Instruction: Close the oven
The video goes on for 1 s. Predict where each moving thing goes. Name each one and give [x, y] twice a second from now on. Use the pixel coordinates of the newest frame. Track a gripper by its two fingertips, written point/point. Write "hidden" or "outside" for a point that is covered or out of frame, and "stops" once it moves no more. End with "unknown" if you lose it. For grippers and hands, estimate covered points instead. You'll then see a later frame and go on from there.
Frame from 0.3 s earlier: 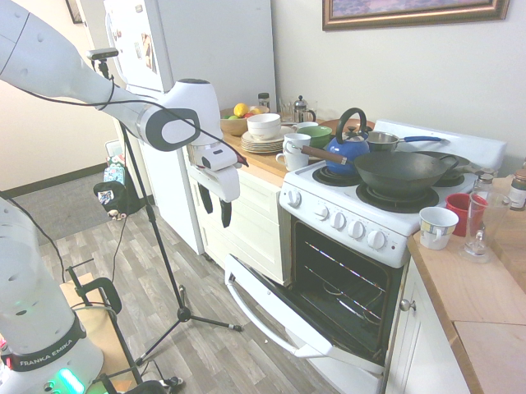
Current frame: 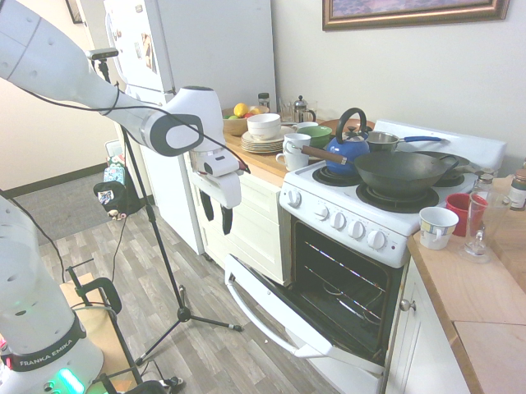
robot gripper: [210, 220]/[227, 234] [204, 286]/[216, 303] [202, 318]/[213, 337]

